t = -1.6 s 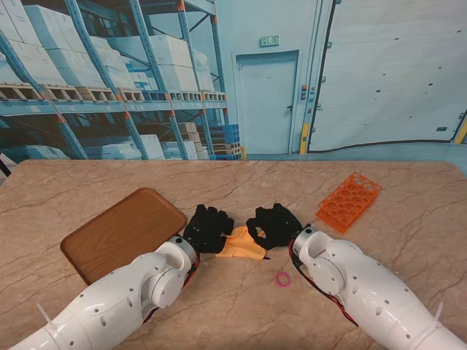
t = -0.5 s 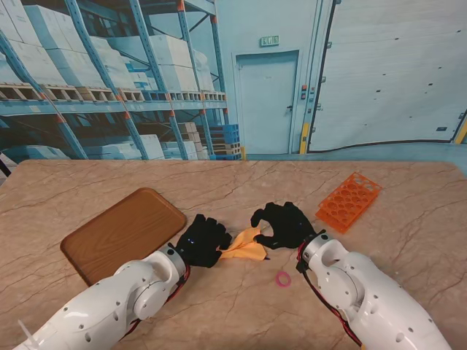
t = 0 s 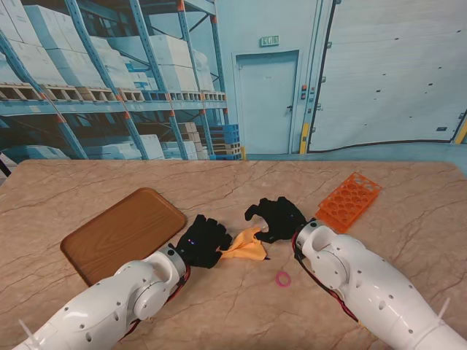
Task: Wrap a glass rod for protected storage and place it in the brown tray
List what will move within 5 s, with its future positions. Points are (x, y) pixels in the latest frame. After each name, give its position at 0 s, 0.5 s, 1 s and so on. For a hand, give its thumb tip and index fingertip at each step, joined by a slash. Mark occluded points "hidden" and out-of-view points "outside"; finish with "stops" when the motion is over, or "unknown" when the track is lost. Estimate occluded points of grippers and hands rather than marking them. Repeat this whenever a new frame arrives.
orange cloth: (243, 246) (243, 249) (242, 252) (240, 256) (242, 257) (243, 257) (242, 257) (241, 257) stops
left hand: (220, 254)/(227, 246) (219, 253)/(226, 246) (218, 254)/(223, 244) (218, 252)/(218, 238) (226, 249)/(226, 236) (233, 249)/(233, 238) (234, 249)/(234, 239) (232, 248)/(231, 238) (236, 250)/(233, 237) (245, 260)/(243, 235) (250, 261)/(242, 234)
right hand: (257, 236)/(247, 218) (254, 241)/(248, 232) (255, 250)/(250, 245) (258, 263)/(252, 255) (257, 257)/(252, 250) (255, 255)/(251, 244) (255, 262)/(248, 246) (255, 260)/(242, 244) (255, 258)/(243, 244) (254, 254)/(243, 241) (253, 252)/(242, 240)

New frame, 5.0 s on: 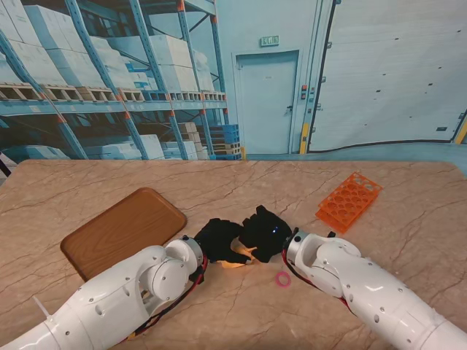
orange cloth: (239, 255) (239, 254) (239, 254) (239, 253) (239, 252) (240, 250) (240, 248) (240, 248) (241, 249) (246, 245) (253, 242)
left hand: (250, 261)/(242, 234) (250, 259)/(243, 233) (249, 258)/(244, 233) (248, 258)/(245, 233) (255, 260)/(248, 235) (254, 255)/(249, 234) (252, 250)/(250, 233) (252, 250)/(251, 233) (254, 250)/(252, 233) (261, 251)/(257, 231) (267, 250)/(262, 229)
right hand: (253, 252)/(242, 240) (253, 250)/(243, 239) (253, 249)/(243, 237) (252, 247)/(244, 236) (252, 246)/(244, 236) (252, 245)/(244, 234) (252, 243)/(244, 232) (252, 243)/(244, 232) (253, 243)/(245, 232) (257, 243)/(250, 230) (263, 243)/(257, 226)

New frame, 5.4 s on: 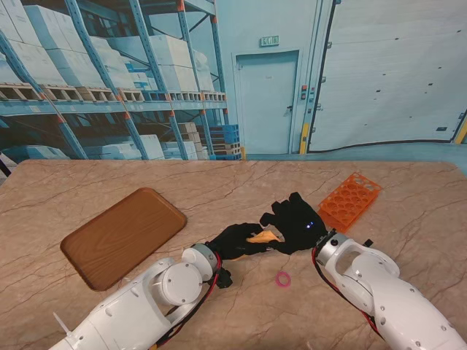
orange cloth: (258, 241) (257, 242) (251, 239) (242, 234) (239, 233) (239, 233) (239, 233) (239, 233) (242, 235) (245, 240) (248, 243)
clear rod with dark tip: (255, 242) (253, 241) (246, 237) (237, 234) (233, 232) (233, 232) (232, 232) (231, 232) (235, 235) (238, 239) (242, 241)
pink elastic band: (283, 279) (283, 279) (283, 279) (283, 279) (283, 279) (284, 279) (287, 280) (287, 281) (287, 262) (280, 244) (267, 243)
left hand: (271, 248)/(261, 230) (270, 241)/(260, 227) (264, 237)/(254, 223) (253, 235)/(246, 219) (250, 233)/(243, 217) (249, 233)/(243, 217) (249, 233)/(242, 218) (249, 233)/(242, 218) (252, 238)/(246, 222) (255, 243)/(249, 227) (259, 247)/(252, 230)
right hand: (270, 244)/(263, 223) (279, 248)/(271, 225) (288, 258)/(281, 236) (288, 274)/(279, 251) (285, 277)/(274, 254) (285, 278)/(274, 256) (287, 282)/(274, 262) (286, 280)/(278, 270) (286, 261)/(283, 252) (280, 243)/(279, 234) (268, 242)/(267, 235)

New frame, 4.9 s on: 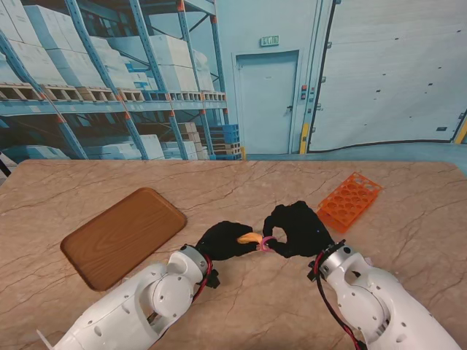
orange cloth: (247, 243) (250, 246) (251, 250) (250, 251) (252, 252) (253, 251) (255, 250) (256, 249) (255, 248) (253, 245) (252, 244)
clear rod with dark tip: (242, 241) hidden hidden hidden hidden (250, 246) (250, 246) (251, 245) hidden hidden hidden
left hand: (259, 246)/(252, 230) (261, 249)/(254, 233) (265, 256)/(258, 235) (268, 252)/(255, 235) (270, 247)/(257, 235) (270, 245)/(258, 234) (271, 245)/(259, 233) (271, 246)/(260, 233) (269, 246)/(260, 232) (268, 242)/(258, 229) (271, 240)/(258, 227)
right hand: (269, 243)/(267, 236) (266, 241)/(265, 233) (268, 240)/(266, 233) (267, 242)/(264, 234) (267, 242)/(265, 234) (272, 241)/(271, 234) (278, 240)/(278, 233) (280, 239)/(280, 233) (276, 239)/(275, 232) (272, 240)/(269, 232) (269, 244)/(266, 232)

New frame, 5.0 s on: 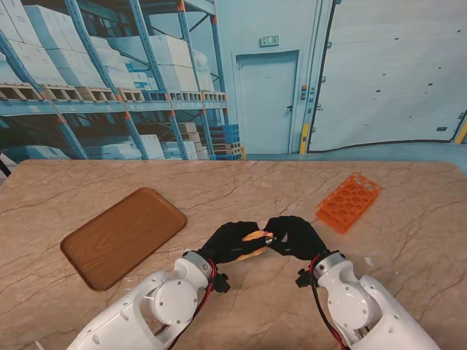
pink elastic band: (266, 238) (263, 236) (263, 237) (263, 238) (265, 240) (260, 228) (262, 228) stops
left hand: (271, 240)/(258, 227) (266, 234)/(254, 224) (263, 233)/(253, 222) (263, 231)/(252, 222) (263, 231)/(252, 222) (262, 231)/(251, 220) (264, 232)/(253, 220) stops
right hand: (269, 244)/(266, 232) (267, 244)/(268, 233) (268, 245)/(272, 235) (267, 252)/(271, 241) (273, 257)/(272, 248) (277, 256)/(275, 249) (284, 240)/(283, 232) (282, 234)/(280, 225) (272, 227)/(268, 222) (269, 225)/(268, 230) (269, 225)/(268, 235)

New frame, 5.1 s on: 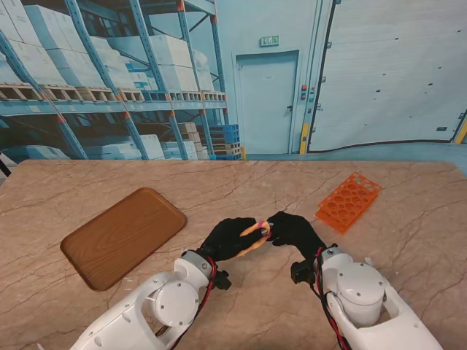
pink elastic band: (266, 229) (265, 228) (266, 229) (261, 231) (259, 233) (257, 235) (257, 237) (258, 239) (262, 241) (265, 241) (269, 240)
right hand: (269, 225)/(269, 236) (268, 227)/(266, 240) (269, 227)/(266, 240) (262, 227)/(263, 239) (261, 231)/(260, 244) (260, 238)/(259, 247) (258, 248)/(262, 237) (261, 255)/(265, 245) (266, 257)/(268, 247) (271, 256)/(270, 246) (275, 249)/(273, 240)

